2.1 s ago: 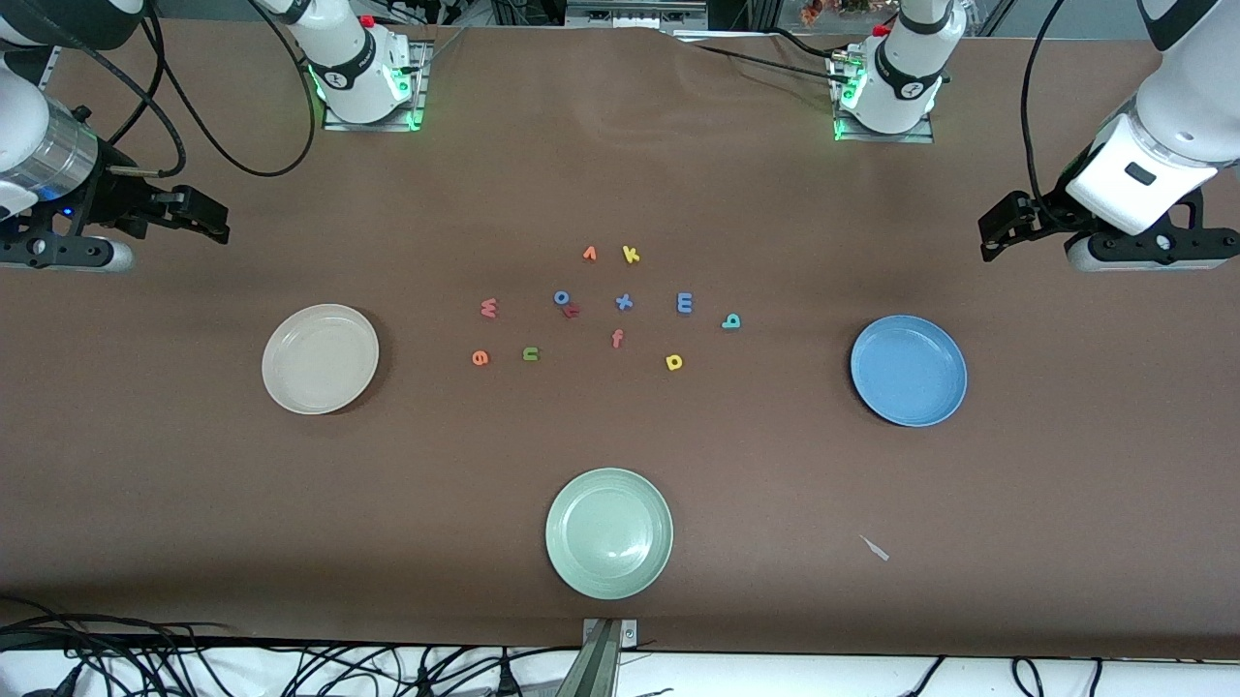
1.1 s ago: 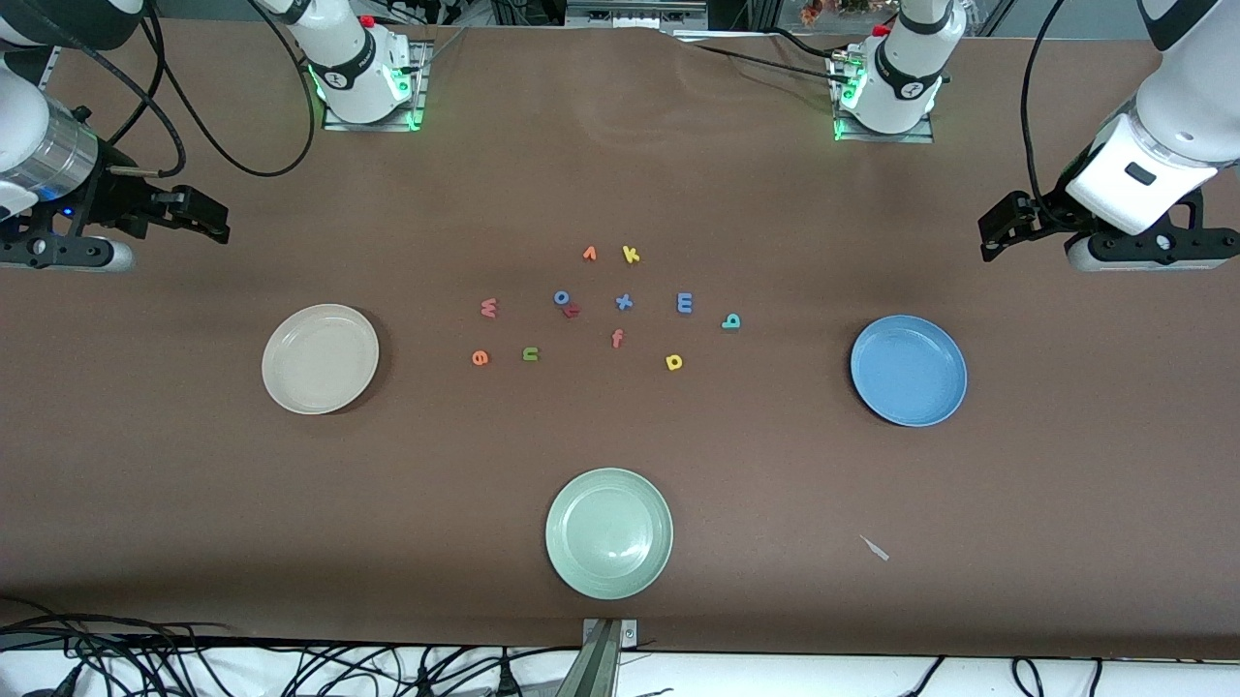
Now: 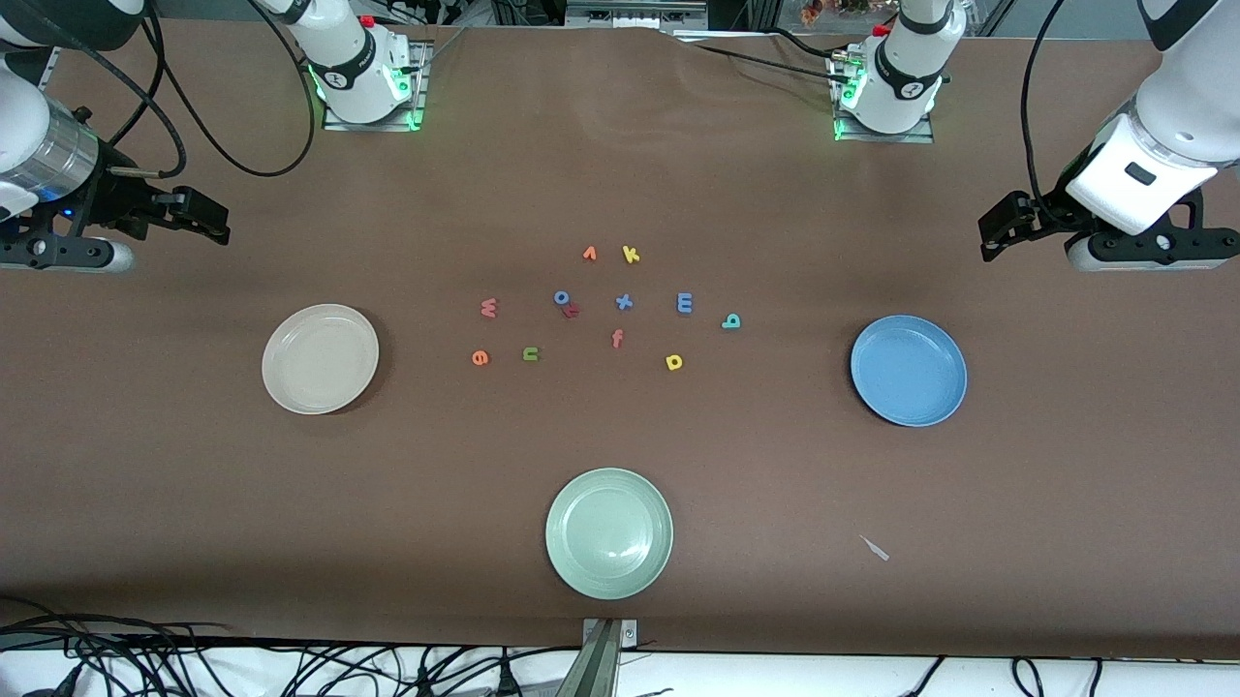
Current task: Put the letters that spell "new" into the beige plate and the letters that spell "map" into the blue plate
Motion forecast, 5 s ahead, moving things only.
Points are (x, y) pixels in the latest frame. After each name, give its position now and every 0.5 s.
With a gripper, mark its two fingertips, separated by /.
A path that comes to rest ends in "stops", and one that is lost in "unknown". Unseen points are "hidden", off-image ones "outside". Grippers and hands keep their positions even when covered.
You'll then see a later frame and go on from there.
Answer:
robot's right gripper: (149, 234)/(224, 239) (155, 240)/(229, 244) (157, 239)/(231, 242) (158, 238)/(232, 242) (158, 238)/(232, 241) (159, 238)/(232, 241) (159, 238)/(233, 241) (159, 238)/(233, 241) (162, 238)/(236, 242) (174, 241)/(246, 243) (204, 247)/(274, 246)

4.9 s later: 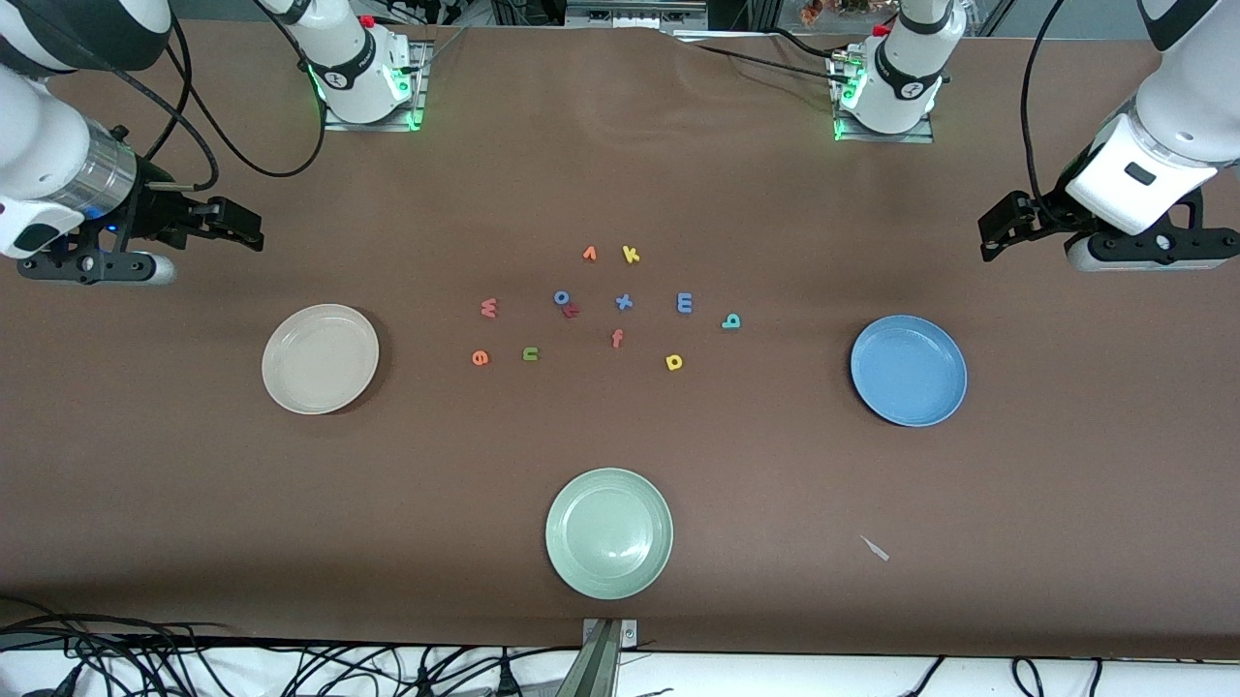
pink letter w: (488, 308) (488, 308) (488, 308) (488, 308) (488, 308) (488, 308) (488, 308) (471, 314) (433, 326) (394, 339) (345, 347)
robot's left gripper: (986, 254)/(1063, 252) (982, 253)/(1059, 252) (956, 250)/(1033, 252) (847, 252)/(916, 266) (748, 260)/(809, 271) (685, 298)/(740, 302) (666, 307)/(715, 310) (661, 292)/(705, 299) (674, 300)/(695, 303) (695, 311)/(710, 313) (811, 334)/(827, 339)
robot's right gripper: (190, 243)/(260, 245) (266, 267)/(333, 262) (335, 288)/(397, 286) (382, 294)/(438, 294) (419, 293)/(472, 293) (455, 303)/(504, 303) (465, 305)/(510, 306) (478, 306)/(501, 306) (479, 310)/(492, 310) (395, 329)/(410, 329) (330, 341)/(345, 340)

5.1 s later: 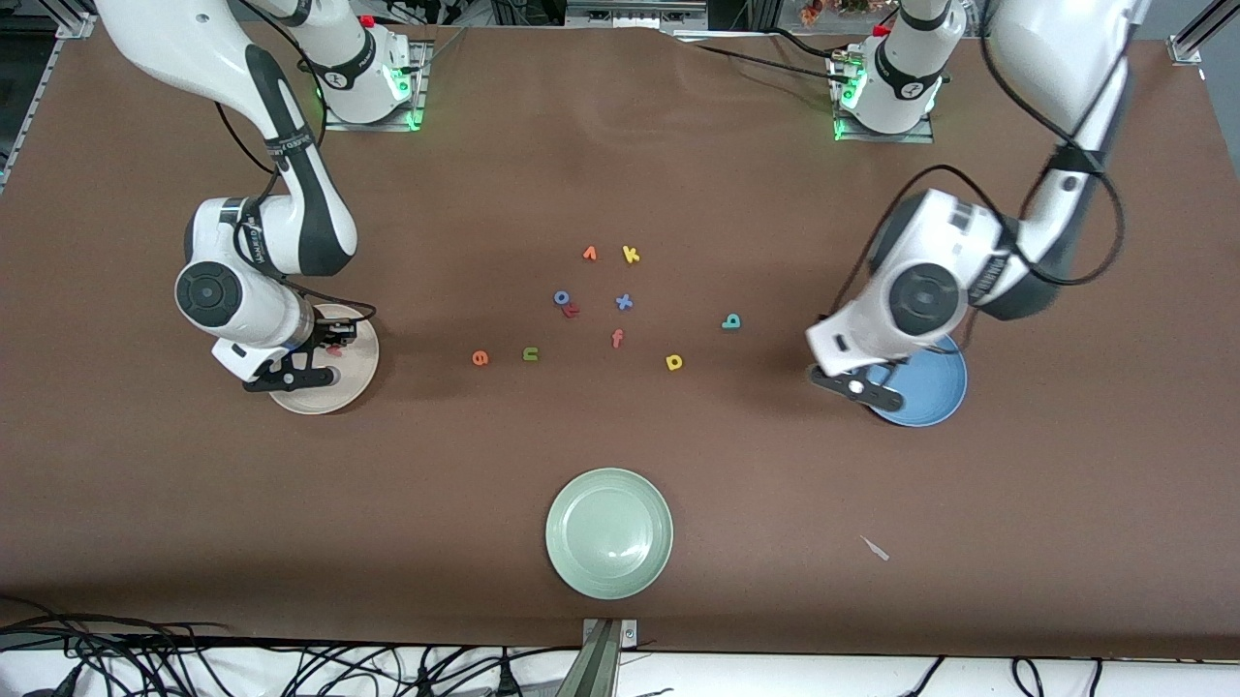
robot's left gripper: (838, 343)/(853, 349) (894, 368)/(909, 375) (887, 376)/(911, 388) (835, 358)/(886, 380) (767, 336)/(820, 345) (709, 322)/(758, 333) (712, 322)/(759, 329) (711, 319)/(753, 323) (720, 322)/(739, 324) (737, 330)/(755, 332) (850, 361)/(869, 369)
robot's right gripper: (324, 343)/(342, 341) (326, 354)/(378, 351) (390, 348)/(441, 352) (431, 352)/(479, 357) (458, 353)/(507, 357) (458, 357)/(500, 361) (465, 359)/(492, 361) (469, 360)/(487, 361) (469, 364)/(485, 365) (396, 360)/(413, 360) (340, 349)/(360, 350)

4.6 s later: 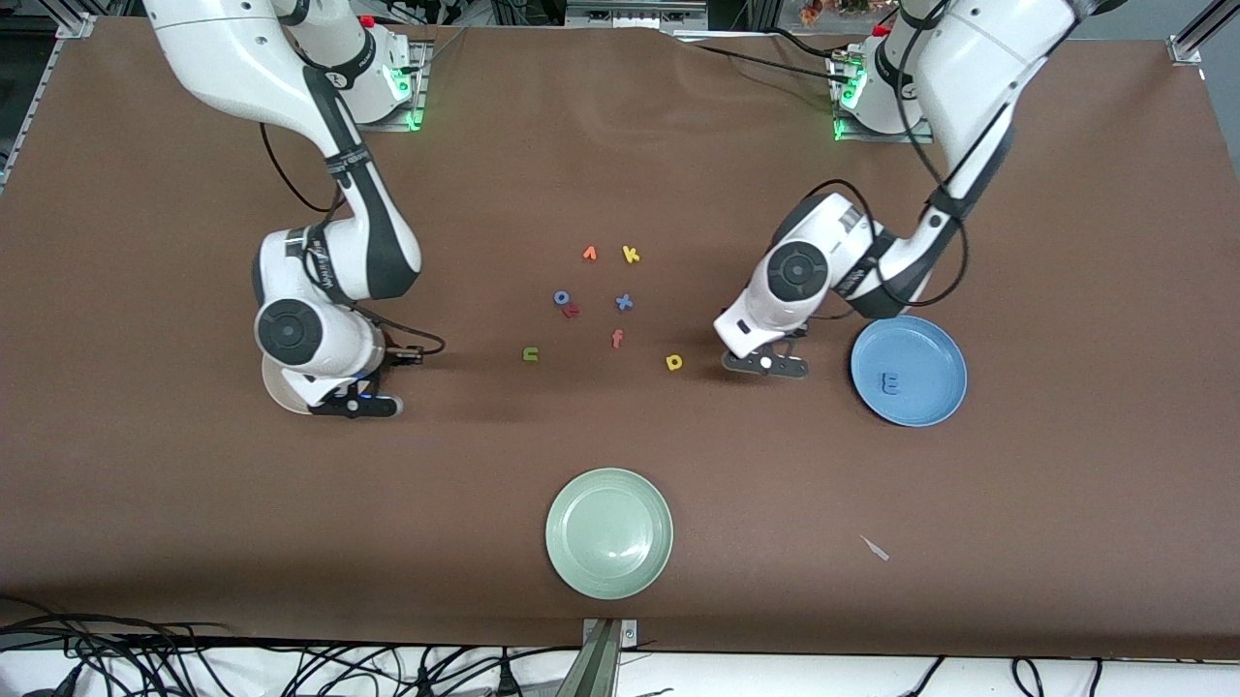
robot's left gripper: (747, 332)/(765, 335) (867, 364)/(885, 372) (932, 349)/(949, 356) (914, 347)/(944, 361) (875, 354)/(922, 374) (775, 339)/(825, 331) (704, 337)/(749, 316) (658, 343)/(702, 322) (657, 357)/(688, 342) (662, 361)/(687, 352) (668, 360)/(682, 355)
robot's right gripper: (386, 358)/(403, 359) (336, 349)/(359, 350) (340, 351)/(392, 355) (414, 346)/(465, 358) (475, 346)/(525, 355) (501, 346)/(550, 351) (506, 352)/(549, 356) (516, 353)/(543, 356) (522, 354)/(538, 356) (516, 355)/(531, 357) (424, 352)/(439, 353)

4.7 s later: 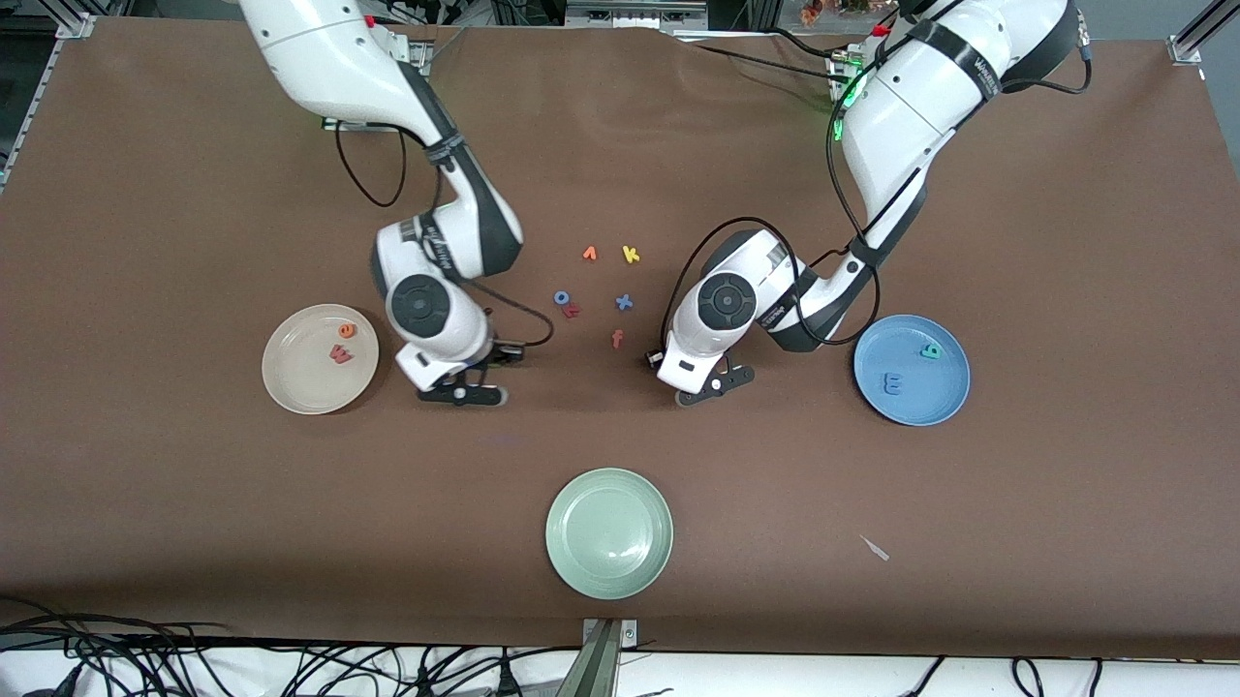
robot's left gripper: (666, 360)/(683, 353) (683, 363)/(696, 358) (770, 369)/(786, 366) (879, 381)/(895, 381) (897, 371)/(912, 373) (903, 358)/(922, 361) (886, 367)/(935, 377) (915, 359)/(974, 374) (978, 331)/(1055, 346) (1038, 297)/(1119, 306) (984, 284)/(1058, 293)
robot's right gripper: (484, 358)/(499, 359) (383, 349)/(399, 350) (334, 344)/(350, 345) (323, 347)/(374, 350) (335, 329)/(393, 329) (327, 326)/(388, 325) (307, 307)/(367, 304) (256, 271)/(323, 267) (213, 256)/(282, 255) (174, 226)/(246, 227) (166, 227)/(239, 227)

